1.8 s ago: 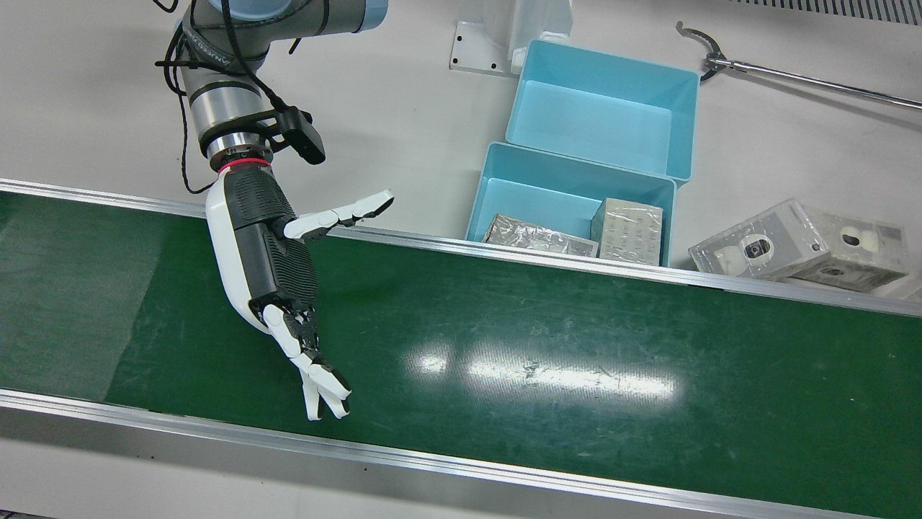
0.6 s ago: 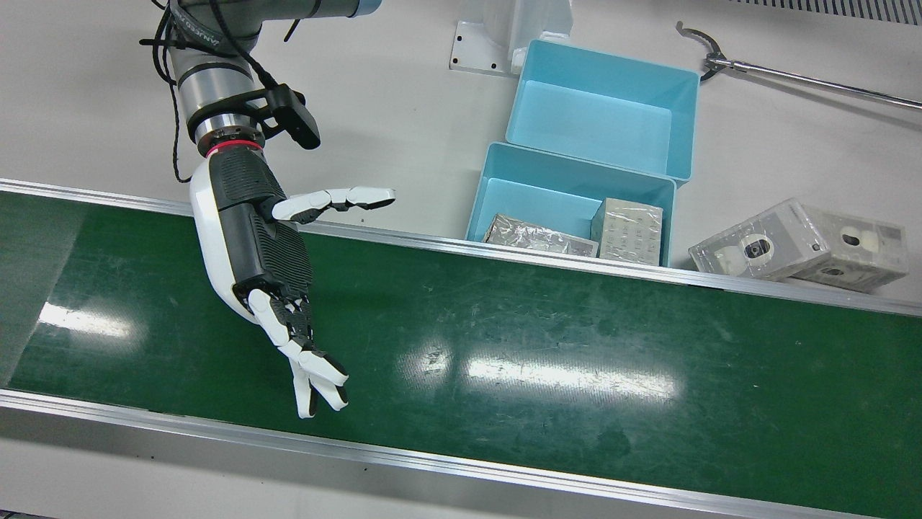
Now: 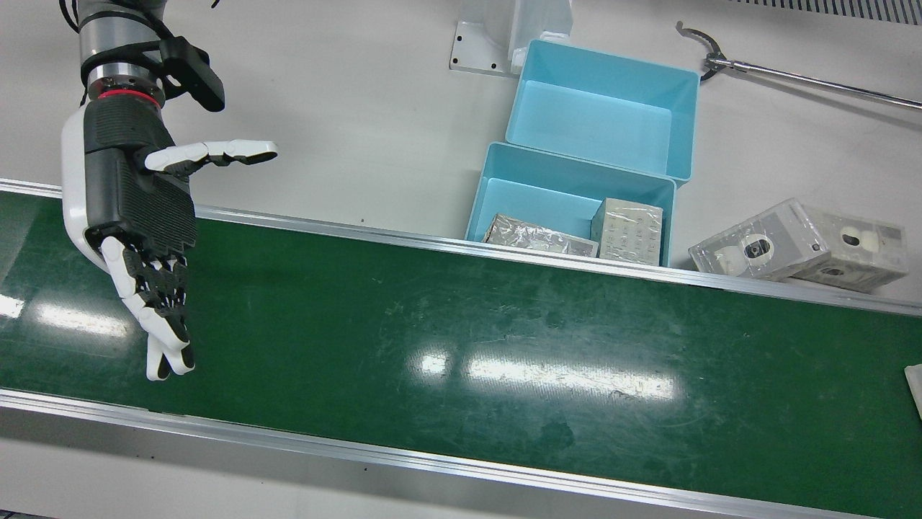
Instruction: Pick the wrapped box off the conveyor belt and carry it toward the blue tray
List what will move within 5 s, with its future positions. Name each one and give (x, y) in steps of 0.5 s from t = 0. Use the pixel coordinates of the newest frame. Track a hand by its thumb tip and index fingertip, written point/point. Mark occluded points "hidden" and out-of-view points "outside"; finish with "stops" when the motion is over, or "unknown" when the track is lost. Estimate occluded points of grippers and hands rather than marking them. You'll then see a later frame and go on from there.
plastic-wrapped box with white top: (919, 392) (912, 387) (899, 379) (867, 371) (824, 362) (780, 353) (734, 347) (691, 340) (655, 336) (617, 331) (551, 321)
white and black robot hand: (275, 150)/(187, 347) (298, 157)/(237, 343) (336, 165)/(281, 342) (355, 177)/(300, 352) (361, 190)/(305, 368) (365, 202)/(309, 381) (362, 207)/(311, 385) (358, 211)/(308, 389) (350, 215)/(292, 396) (343, 218)/(278, 402) (351, 216)/(293, 397)

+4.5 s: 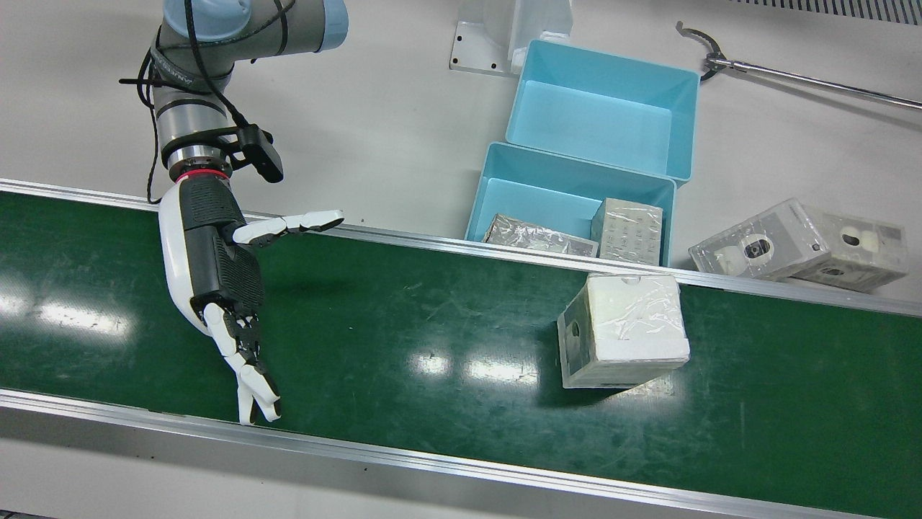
plastic-wrapped box with white top: (622, 332) (556, 322) (490, 312) (441, 305) (396, 300) (383, 285) (414, 258) (444, 230) (539, 178) (617, 144) (663, 135)
white and black robot hand: (343, 218)/(277, 402) (350, 216)/(292, 397) (357, 214)/(307, 392) (361, 217)/(312, 391) (363, 222)/(315, 391) (369, 220)/(342, 371) (381, 209)/(401, 327) (392, 198)/(459, 283) (493, 153)/(560, 221) (578, 123)/(640, 182) (628, 114)/(689, 171)

